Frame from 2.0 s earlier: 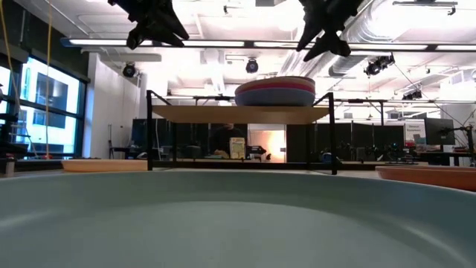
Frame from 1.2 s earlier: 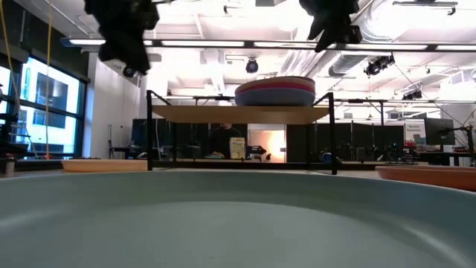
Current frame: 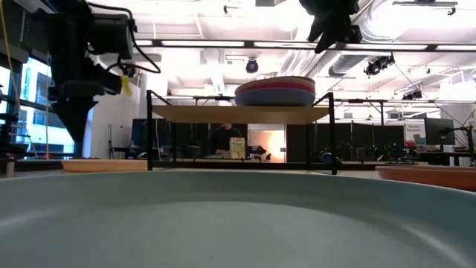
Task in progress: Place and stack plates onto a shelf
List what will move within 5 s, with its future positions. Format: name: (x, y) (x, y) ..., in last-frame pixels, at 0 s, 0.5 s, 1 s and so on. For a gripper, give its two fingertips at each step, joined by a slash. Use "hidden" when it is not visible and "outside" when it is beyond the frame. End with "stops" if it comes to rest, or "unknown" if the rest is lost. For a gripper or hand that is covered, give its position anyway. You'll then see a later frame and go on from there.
peach plate: (106, 165) (106, 165) (105, 165) (101, 165) (97, 165) (89, 158) (82, 130) (87, 96) (118, 58) (176, 34) (184, 55)
robot's left gripper: (78, 140)/(80, 141) (93, 152)/(96, 153) (101, 153)/(103, 155) (94, 166)/(96, 168) (94, 171)/(95, 172) (93, 162)/(93, 162) (87, 128)/(87, 128) (96, 90)/(96, 90) (126, 46)/(126, 46) (181, 21)/(181, 21) (202, 46)/(202, 46)
robot's right gripper: (310, 42)/(316, 51) (307, 40)/(313, 50) (305, 39)/(311, 49) (300, 36)/(307, 47) stops

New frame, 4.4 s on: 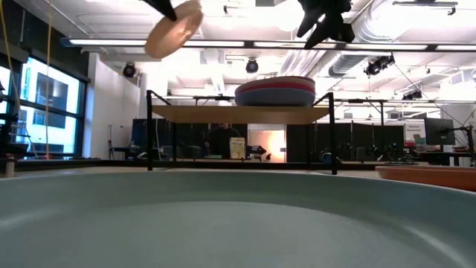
peach plate: (174, 30) (183, 51) (191, 72) (197, 88) (197, 95) (195, 101) stops
robot's left gripper: (175, 20)/(175, 20) (199, 39)/(199, 39) (206, 66)/(206, 66) (197, 81)/(197, 81) (196, 95)/(196, 95) (194, 97)/(194, 97) (200, 74)/(201, 73) (188, 51)/(188, 48) (163, 46)/(160, 43) (145, 42)/(139, 38) (133, 28)/(126, 23)
robot's right gripper: (299, 37)/(305, 47) (299, 38)/(305, 48) (299, 38)/(305, 48) (299, 38)/(305, 48) (299, 38)/(305, 48) (299, 38)/(305, 48) (299, 38)/(305, 47) (309, 25)/(314, 38) (351, 19)/(359, 31) (422, 30)/(416, 43) outside/(467, 90)

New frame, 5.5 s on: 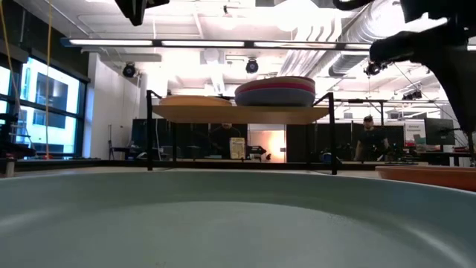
beige plate: hidden hidden hidden hidden hidden (436, 104) (389, 81) (371, 74) (356, 77) (341, 81) (318, 78)
robot's left gripper: (137, 27)/(131, 21) (141, 26)/(136, 19) (141, 26)/(136, 20) (141, 26)/(136, 20) (141, 26)/(136, 20) (146, 29)/(141, 24) (153, 34)/(150, 29) (157, 40)/(157, 33) (173, 49)/(176, 44) (181, 54)/(184, 51) (170, 84)/(172, 84)
robot's right gripper: outside outside outside outside outside (407, 72)/(407, 72) (373, 55)/(373, 55) (367, 55)/(367, 55) (361, 57)/(361, 57) (354, 63)/(354, 63) (338, 65)/(338, 65)

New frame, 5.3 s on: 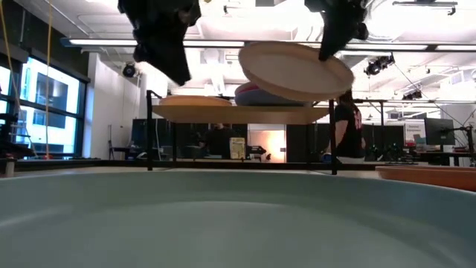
beige plate: (296, 71) (285, 67) (275, 62) (270, 59) (268, 59) (267, 55) (266, 50) (254, 52) (226, 64) (203, 75) (203, 81)
robot's left gripper: (183, 86)/(188, 82) (218, 65)/(225, 56) (222, 64)/(230, 54) (229, 60)/(235, 54) (230, 61)/(231, 60) (231, 60)/(232, 59) (230, 60)/(231, 59) (212, 50)/(213, 49) (186, 58)/(187, 58) (173, 79)/(174, 78) (171, 86)/(173, 85)
robot's right gripper: (322, 61)/(322, 61) (309, 56)/(309, 56) (306, 55)/(306, 55) (303, 53)/(303, 53) (304, 53)/(304, 53) (303, 52)/(303, 53) (296, 44)/(300, 50) (305, 20)/(309, 28) (305, 15)/(309, 23) stops

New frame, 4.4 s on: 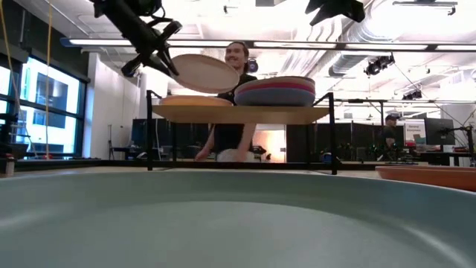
peach plate: (195, 101) (197, 101) (198, 101) (202, 101) stops
beige plate: (203, 74) (203, 80) (203, 87) (205, 89) (205, 89) (204, 90) (197, 86) (206, 91) (206, 91) (204, 94) (205, 97)
robot's left gripper: (176, 76)/(177, 75) (171, 83)/(173, 81) (175, 90)/(177, 88) (177, 88)/(181, 84) (179, 82)/(184, 76) (178, 83)/(184, 78) (168, 78)/(174, 73) (177, 94)/(183, 89) (173, 85)/(179, 81) (167, 88)/(174, 85) (167, 90)/(173, 88)

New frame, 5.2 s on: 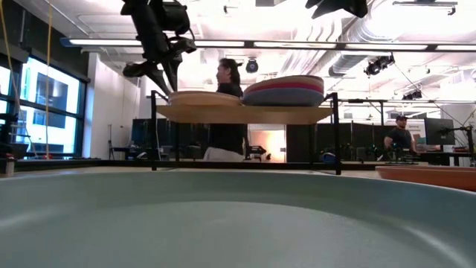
terracotta plate: (439, 178) (439, 178) (439, 178) (439, 178) (439, 178) (439, 178) (439, 178) (439, 178) (429, 177) (425, 176) (425, 176)
robot's left gripper: (169, 94)/(175, 91) (172, 70)/(178, 66) (162, 32)/(166, 26) (153, 44)/(158, 38) (148, 48)/(153, 42) stops
robot's right gripper: (306, 9)/(310, 17) (308, 10)/(312, 18) (355, 40)/(358, 46) (379, 77)/(379, 80) (419, 121)/(421, 123) (422, 156)/(428, 160) (409, 165)/(416, 168) (411, 188)/(418, 188) (407, 173)/(408, 173) (392, 122)/(392, 122) (399, 144)/(403, 145)

